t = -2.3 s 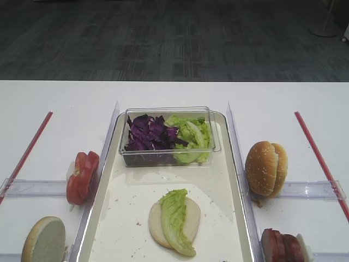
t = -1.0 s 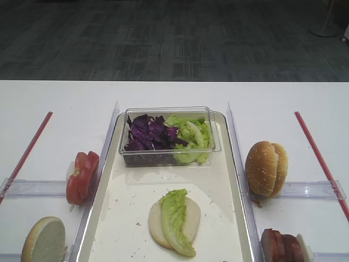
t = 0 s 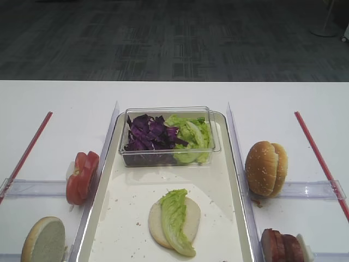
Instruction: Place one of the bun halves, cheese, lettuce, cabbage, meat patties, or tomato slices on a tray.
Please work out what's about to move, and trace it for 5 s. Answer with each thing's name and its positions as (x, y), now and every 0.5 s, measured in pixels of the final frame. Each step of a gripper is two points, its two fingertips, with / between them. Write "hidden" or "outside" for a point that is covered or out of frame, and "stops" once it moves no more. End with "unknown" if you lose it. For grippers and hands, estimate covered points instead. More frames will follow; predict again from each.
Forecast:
robot's left gripper: outside outside outside outside/(25, 160) (23, 163)/(53, 160) (67, 156)/(95, 154) (72, 161)/(100, 161) (73, 164)/(101, 163) (77, 164)/(104, 163) (81, 173)/(105, 172) (85, 175)/(108, 175)

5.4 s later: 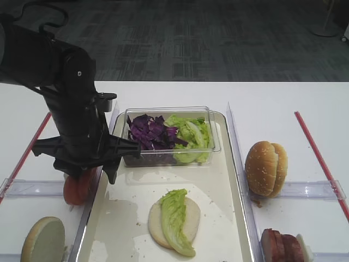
red tomato slice: (88, 176) (89, 176) (91, 176) (91, 176) (89, 175) (87, 175) (85, 174) (84, 172) (85, 168) (95, 164) (108, 169)
robot's left gripper: (88, 179)/(110, 179) (90, 180)/(110, 180) (93, 176)/(106, 177) (91, 177)/(102, 177) (92, 176)/(98, 176) (92, 176)/(96, 176) (90, 176)/(94, 176) (87, 173)/(91, 174) (86, 167)/(90, 167) (97, 162)/(101, 163) (110, 168)/(114, 168)

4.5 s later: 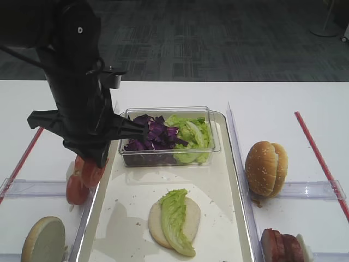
red tomato slice: (95, 164) (107, 168) (134, 185) (154, 190) (170, 194) (180, 198) (182, 198) (185, 192) (184, 204) (182, 206) (179, 205)
robot's left gripper: (97, 162)/(101, 162) (109, 167)/(114, 168) (135, 183)/(140, 184) (157, 187)/(162, 188) (177, 195)/(181, 196) (188, 193)/(192, 194) (186, 200)/(191, 200) (189, 192)/(193, 191) (190, 208)/(194, 207) (187, 209)/(191, 209) (185, 207)/(189, 206)

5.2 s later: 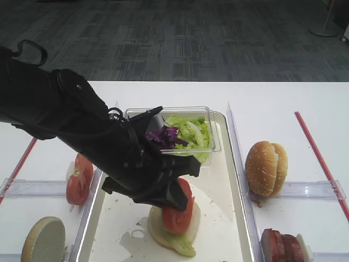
red tomato slice: (178, 206) (177, 212) (177, 214) (176, 216) (172, 216) (170, 217) stops
robot's left gripper: (183, 208)/(187, 208) (182, 214)/(185, 214) (181, 216)/(186, 215) (177, 216)/(189, 214) (166, 216)/(179, 215) (161, 214)/(174, 213) (158, 211)/(172, 210) (155, 205)/(168, 204) (147, 198)/(160, 198) (136, 184)/(149, 187) (145, 163)/(159, 165)

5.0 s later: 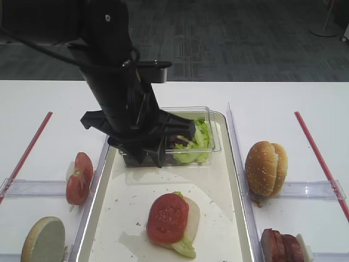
robot's left gripper: (146, 161)/(160, 163) (145, 141)/(165, 143) (145, 129)/(169, 130) (138, 122)/(162, 123) (107, 105)/(129, 105) (65, 92)/(86, 91) (29, 85)/(51, 85) (11, 83)/(33, 83) (11, 83)/(33, 83) (7, 72)/(29, 72) outside/(24, 57)

